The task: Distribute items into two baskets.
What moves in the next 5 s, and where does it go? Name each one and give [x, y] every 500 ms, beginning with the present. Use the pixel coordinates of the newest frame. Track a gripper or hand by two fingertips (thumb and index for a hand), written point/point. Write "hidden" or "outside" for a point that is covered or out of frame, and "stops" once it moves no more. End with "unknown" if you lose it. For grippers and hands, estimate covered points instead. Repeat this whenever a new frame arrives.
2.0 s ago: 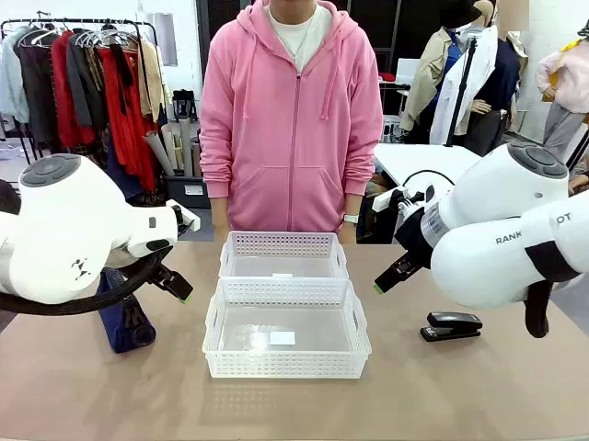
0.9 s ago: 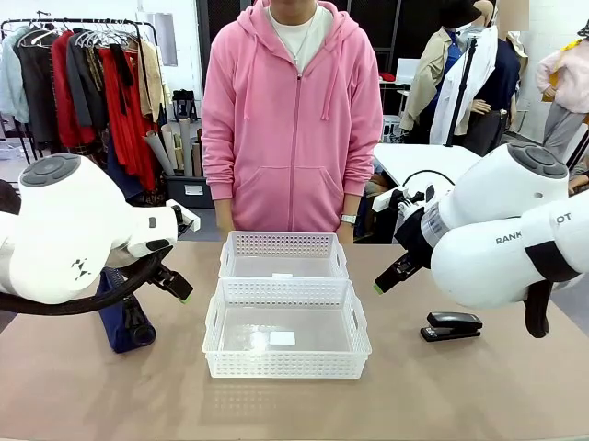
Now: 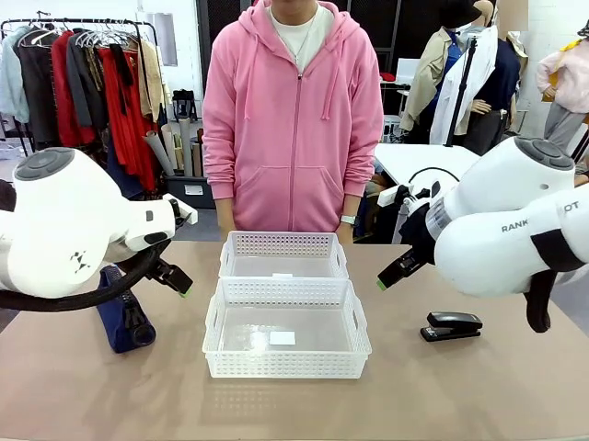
hand on the left: [236, 254]/[230, 265] [236, 254]/[230, 265] [238, 254]/[233, 265] [243, 251]/[237, 262] [268, 204]/[265, 213] [242, 195]/[228, 201] [177, 227]/[145, 235] [175, 232]/[145, 246] [171, 236]/[141, 251] stops
robot's left gripper: [186, 292]/[155, 275] [163, 269]/[135, 256] [95, 226]/[69, 221] [55, 196]/[29, 201] [40, 191]/[19, 195] [34, 185]/[15, 190] [35, 186]/[14, 191] [34, 186]/[14, 192] [38, 188]/[17, 193] [73, 208]/[44, 209] [85, 223]/[47, 225]
robot's right gripper: [412, 268]/[381, 286] [426, 245]/[395, 257] [473, 216]/[447, 219] [532, 208]/[511, 203] [562, 202]/[544, 195] [566, 201]/[552, 192] stops

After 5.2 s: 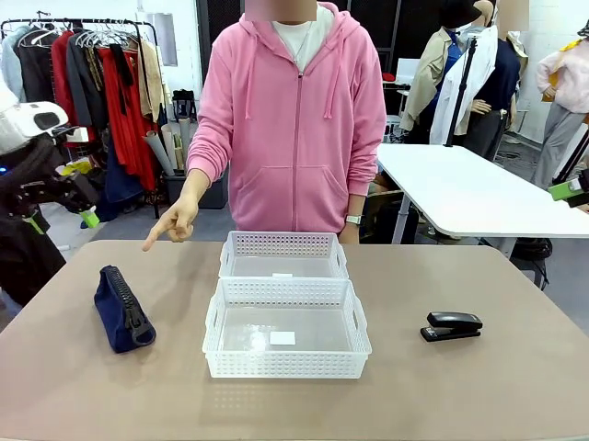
hand on the left: [175, 237]/[144, 250] [176, 237]/[146, 249] [177, 236]/[147, 248] [178, 237]/[147, 248] [178, 238]/[147, 250] [196, 236]/[172, 248] [226, 233]/[214, 245] [242, 241]/[235, 252] [242, 251]/[236, 262] stops
robot's left gripper: [92, 225]/[49, 229] [111, 229]/[61, 237] [118, 238]/[69, 250] [121, 252]/[73, 265] [124, 272]/[76, 285] [129, 283]/[82, 296] [133, 294]/[88, 308] [138, 297]/[93, 311] [138, 297]/[92, 311] [138, 298]/[95, 312] [128, 306]/[108, 312]

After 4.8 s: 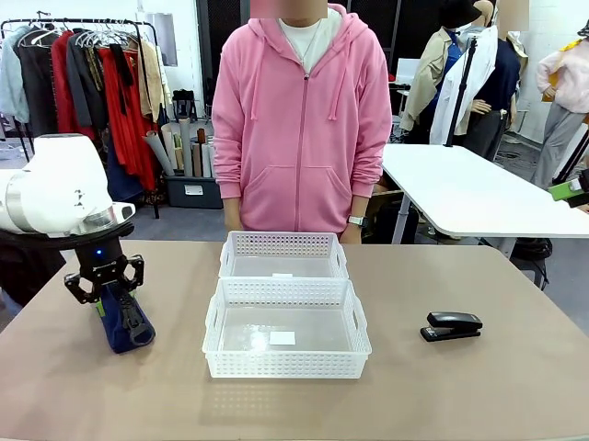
navy CAMPUS pencil case: [124, 311] [121, 313] [118, 314] [115, 314] [106, 296] [99, 266] [97, 243] [94, 220] stops
hand on the left: [244, 252]/[238, 263] [244, 252]/[238, 263] [244, 252]/[239, 263] [246, 252]/[240, 263] [246, 252]/[240, 263] [253, 248]/[247, 259] [263, 241]/[256, 253] [272, 235]/[265, 247] [273, 232]/[267, 244] [301, 190]/[296, 197] [300, 182]/[290, 192]
robot's left gripper: [132, 304]/[104, 313] [121, 309]/[115, 311] [120, 310]/[117, 311] [119, 309]/[115, 310] [110, 290]/[106, 290] [97, 257]/[93, 257] [98, 222]/[95, 222] [99, 214]/[96, 213] stops

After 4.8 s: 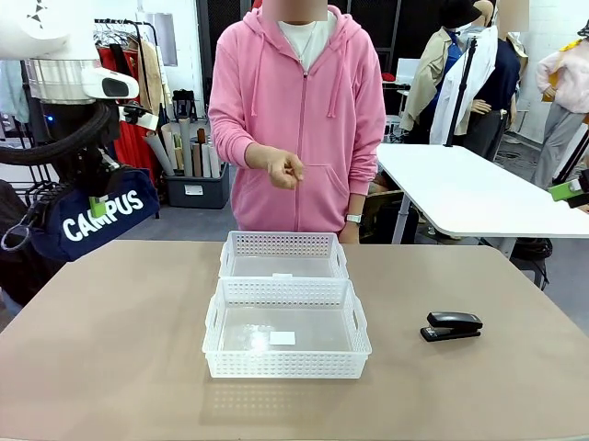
navy CAMPUS pencil case: [93, 215] [93, 215] [93, 215] [96, 214] [112, 209] [127, 206] [144, 209] [166, 216] [185, 226] [152, 227] [106, 225]
hand on the left: [302, 177]/[294, 186] [297, 188]/[284, 199] [294, 197]/[277, 209] [293, 197]/[278, 208] [293, 199]/[277, 211] [293, 202]/[277, 214] [294, 204]/[278, 216] [295, 188]/[280, 191] [310, 104]/[287, 62] [311, 89]/[280, 40] [305, 95]/[273, 50]
robot's left gripper: [99, 214]/[96, 213] [99, 214]/[96, 213] [99, 214]/[96, 213] [100, 214]/[97, 214] [111, 211]/[108, 210] [134, 208]/[131, 207] [144, 212]/[142, 211] [167, 218]/[165, 217] [183, 230]/[182, 228] [160, 221]/[159, 220] [107, 227]/[106, 226]

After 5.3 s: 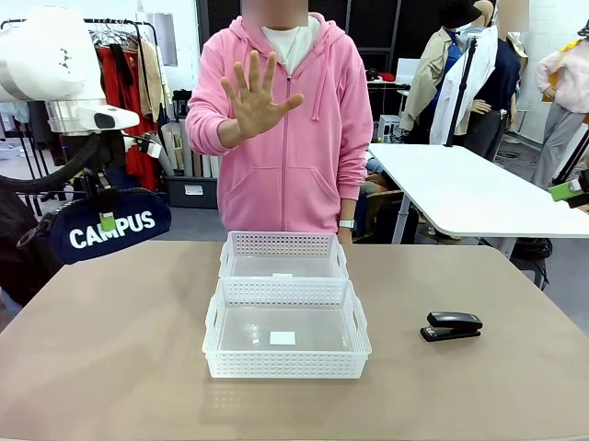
navy CAMPUS pencil case: [108, 226] [103, 225] [103, 225] [103, 225] [103, 225] [107, 231] [102, 262] [124, 282] [151, 284] [187, 286] [227, 287]
hand on the left: [303, 97]/[273, 52] [304, 103]/[275, 69] [307, 156]/[288, 171] [311, 227]/[284, 255] [309, 227]/[283, 255] [303, 224]/[283, 253] [301, 225]/[281, 253] [303, 226]/[283, 253] [310, 228]/[289, 253] stops
hand on the right: [333, 259]/[337, 270] [337, 256]/[341, 267] [344, 257]/[348, 268] [354, 258]/[358, 269] [353, 257]/[357, 268] [341, 254]/[345, 265] [341, 255]/[344, 266] [344, 256]/[348, 267] [352, 258]/[355, 269] stops
robot's left gripper: [110, 229]/[109, 228] [105, 228]/[104, 227] [105, 228]/[104, 227] [105, 228]/[104, 227] [105, 228]/[104, 227] [108, 234]/[107, 233] [100, 264]/[100, 262] [128, 285]/[128, 284] [152, 287]/[152, 285] [183, 291]/[184, 289] [223, 290]/[224, 288]

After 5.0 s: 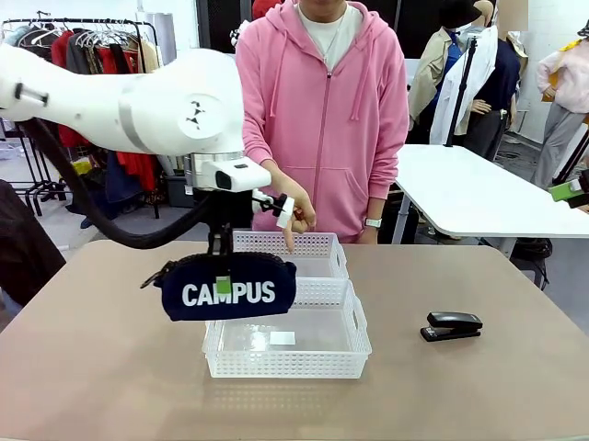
navy CAMPUS pencil case: [227, 287] [258, 289] [278, 295] [286, 310] [283, 324] [281, 329] stops
hand on the left: [312, 227]/[292, 252] [310, 226]/[293, 252] [305, 226]/[290, 249] [288, 223]/[274, 242] [272, 213]/[265, 229] [252, 238]/[246, 251] [254, 250]/[248, 261] stops
robot's left gripper: [223, 290]/[224, 288] [255, 292]/[256, 290] [276, 298]/[277, 296] [285, 311]/[285, 309] [282, 326]/[282, 323] [279, 331]/[280, 327] [273, 322]/[278, 304] [266, 307]/[273, 278] stops

